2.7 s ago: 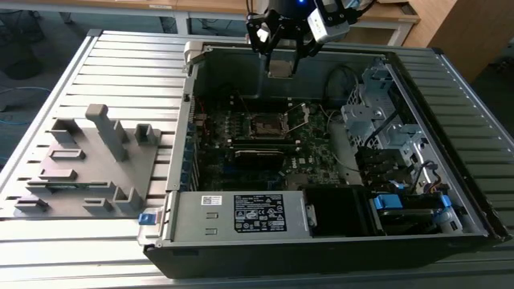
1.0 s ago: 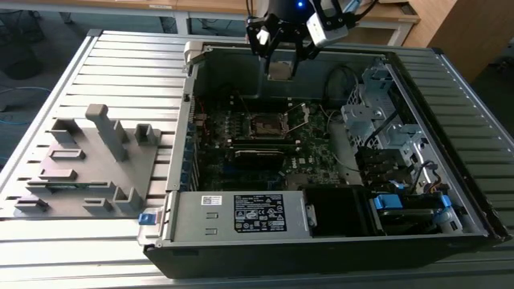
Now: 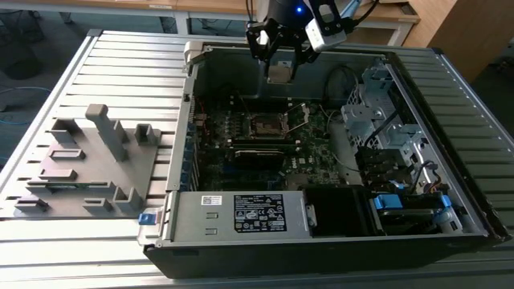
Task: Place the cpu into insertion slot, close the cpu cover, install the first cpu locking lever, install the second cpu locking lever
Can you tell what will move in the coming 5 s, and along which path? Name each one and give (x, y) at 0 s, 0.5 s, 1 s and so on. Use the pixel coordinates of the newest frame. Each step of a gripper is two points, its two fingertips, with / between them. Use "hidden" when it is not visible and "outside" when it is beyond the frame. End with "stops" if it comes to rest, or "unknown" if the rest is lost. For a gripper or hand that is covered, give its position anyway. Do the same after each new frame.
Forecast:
gripper: (290, 77)/(268, 77) (290, 78)/(268, 77) (290, 79)/(268, 78) (290, 80)/(267, 79) (290, 80)/(267, 79) (289, 81)/(267, 80) (289, 83)/(267, 82) (289, 85)/(267, 84) stops

